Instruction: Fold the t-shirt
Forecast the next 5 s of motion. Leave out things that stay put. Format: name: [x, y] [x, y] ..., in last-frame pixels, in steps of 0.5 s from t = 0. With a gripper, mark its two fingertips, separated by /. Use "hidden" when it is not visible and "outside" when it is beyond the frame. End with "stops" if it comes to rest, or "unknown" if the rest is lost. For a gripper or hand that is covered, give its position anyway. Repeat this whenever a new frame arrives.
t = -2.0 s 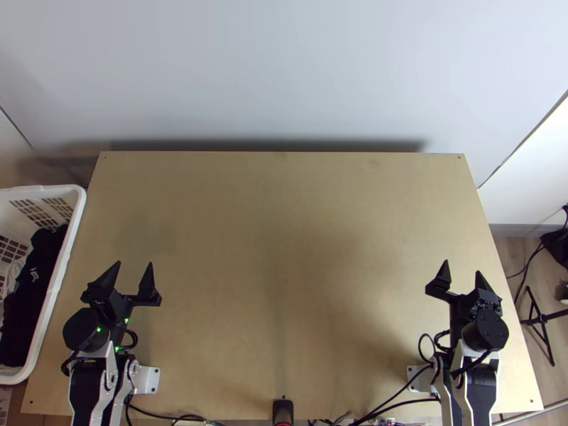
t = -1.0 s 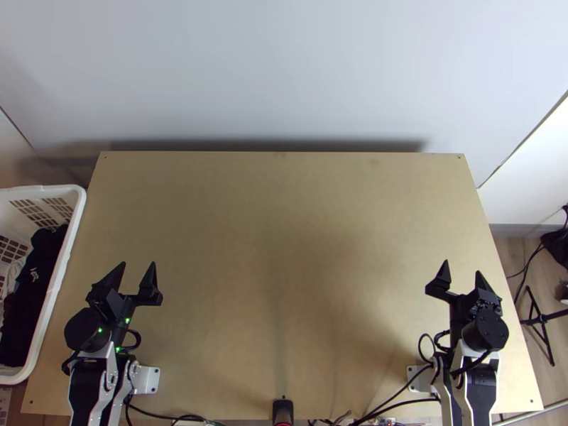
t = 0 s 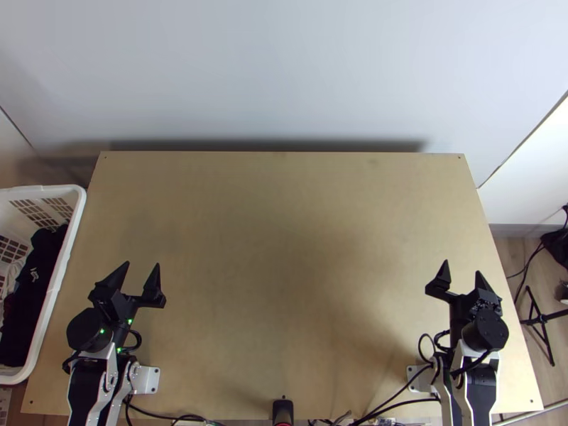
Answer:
robot's left gripper: [133, 265]/[163, 267] [132, 264]/[163, 267] [129, 260]/[160, 262] [108, 227]/[141, 223] [81, 185]/[117, 174] [56, 196]/[92, 182] [10, 227]/[42, 208] outside/[20, 244] [8, 286]/[28, 264] [14, 293]/[32, 272] [29, 282]/[30, 280]
robot's right gripper: [444, 259]/[478, 271] [432, 258]/[466, 267] [435, 245]/[472, 251] [455, 185]/[496, 193] [435, 140]/[477, 147] [413, 165]/[451, 171] [408, 174]/[446, 179] [403, 183]/[441, 185] [409, 186]/[449, 186] [412, 187]/[453, 186] [414, 191]/[456, 190]

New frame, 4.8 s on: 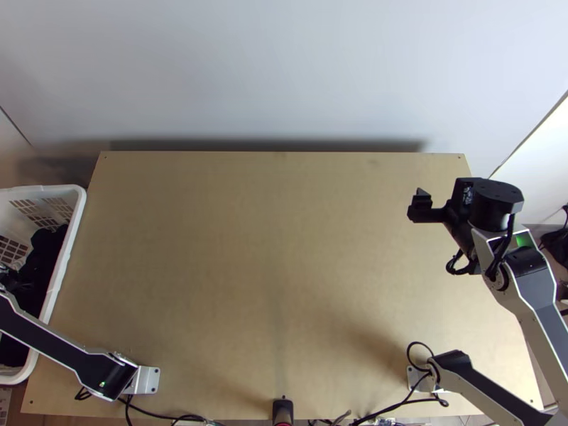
black t-shirt: [30, 293] [30, 293] [33, 284] [51, 269] [87, 247] [144, 224] [178, 232] [213, 240] [228, 243] stops
robot's left gripper: [26, 289]/[35, 278] [24, 275]/[25, 274] [30, 236]/[30, 236] [92, 198]/[92, 197] [193, 189]/[194, 189] [294, 198]/[295, 198] [362, 238]/[363, 238] [404, 276]/[404, 276] [388, 275]/[413, 292] [350, 228]/[378, 240] [289, 184]/[319, 191]
robot's right gripper: [415, 187]/[456, 186] [414, 192]/[455, 191] [415, 194]/[455, 194] [417, 201]/[457, 202] [430, 221]/[469, 225] [433, 239]/[470, 246] [464, 229]/[499, 245] [509, 222]/[542, 246] [489, 229]/[524, 249] [444, 247]/[477, 259] [402, 258]/[431, 263]

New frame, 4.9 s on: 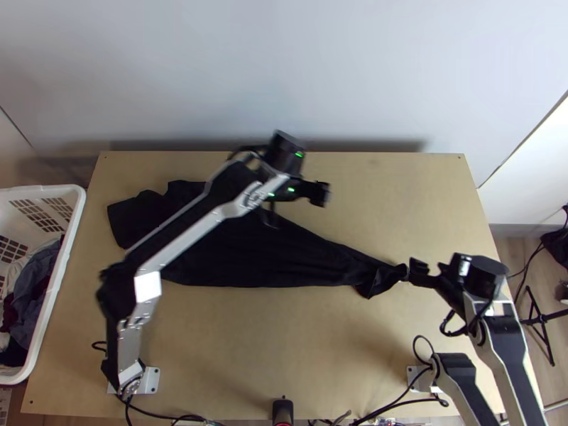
black t-shirt: [229, 244] [229, 244] [229, 244] [229, 244] [230, 244] [231, 242] [241, 232] [249, 226] [251, 226] stops
robot's left gripper: [302, 189]/[332, 196] [256, 180]/[287, 186] [240, 181]/[271, 185] [232, 186]/[263, 190] [219, 191]/[250, 195] [207, 196]/[238, 200] [187, 217]/[212, 219] [174, 260]/[203, 266] [179, 278]/[207, 286] [189, 281]/[217, 288] [192, 283]/[221, 287]
robot's right gripper: [410, 257]/[440, 263] [381, 265]/[409, 268] [388, 266]/[415, 269] [392, 272]/[418, 274] [400, 276]/[412, 277] [411, 258]/[411, 258] [423, 204]/[423, 204] [430, 157]/[430, 157] [426, 157]/[426, 157] [428, 158]/[428, 158] [432, 165]/[432, 165]

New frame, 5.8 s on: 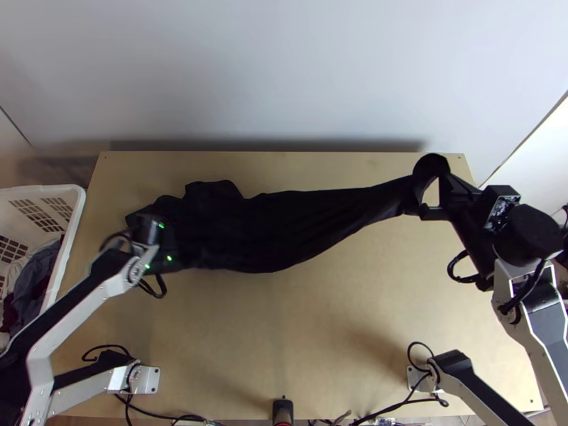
black t-shirt: [256, 222] [277, 204] [297, 160] [285, 182] [273, 204] [272, 198] [271, 192] [273, 194] [275, 199] [278, 203] [282, 242]
robot's left gripper: [201, 260]/[202, 260] [150, 182]/[151, 182] [23, 143]/[24, 142] outside outside outside outside outside outside outside outside
robot's right gripper: [441, 168]/[441, 168] [466, 125]/[466, 125] [552, 43]/[552, 43] outside outside outside outside [549, 9]/[549, 9] outside outside outside

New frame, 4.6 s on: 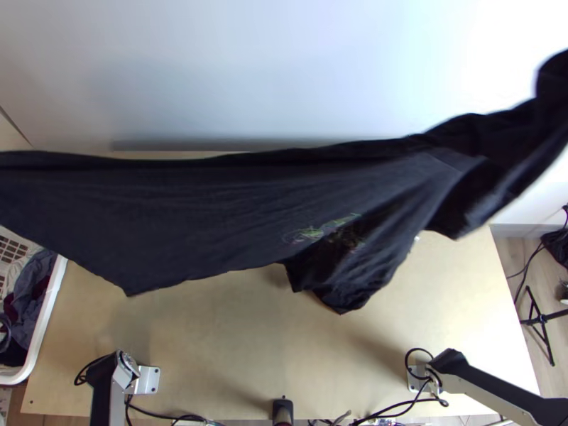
black t-shirt: [279, 204] [281, 250] [280, 280] [274, 276] [261, 246] [251, 223] [252, 227] [254, 230] stops
robot's left gripper: outside outside outside outside outside [75, 165]/[76, 164] [104, 161]/[105, 160] [134, 154]/[135, 154] [146, 147]/[147, 146] [151, 141]/[151, 140] [156, 144]/[157, 143]
robot's right gripper: outside outside outside outside [503, 76]/[503, 76] [464, 98]/[464, 98] [437, 117]/[437, 117] [393, 122]/[393, 122] [363, 124]/[363, 124] [356, 122]/[356, 122] [351, 124]/[351, 124]

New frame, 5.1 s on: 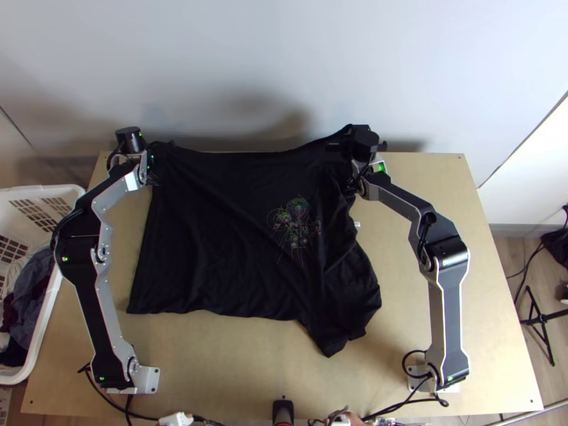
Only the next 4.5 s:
black t-shirt: [253, 233] [254, 238] [256, 245] [257, 251] [259, 255] [260, 259] stops
robot's left gripper: [156, 146]/[157, 145] [159, 166]/[160, 166] [154, 189]/[156, 189] [149, 214]/[151, 213] [146, 238]/[147, 238] [143, 243]/[144, 243] [128, 254]/[153, 247] [125, 282]/[153, 277] [123, 297]/[151, 292] [128, 305]/[154, 301]
robot's right gripper: [351, 125]/[351, 125] [353, 136]/[353, 136] [356, 156]/[356, 156] [347, 190]/[348, 190] [342, 217]/[342, 217] [332, 248]/[332, 247] [331, 253]/[357, 242] [346, 284]/[374, 270] [355, 320]/[382, 304] [360, 336]/[386, 321]

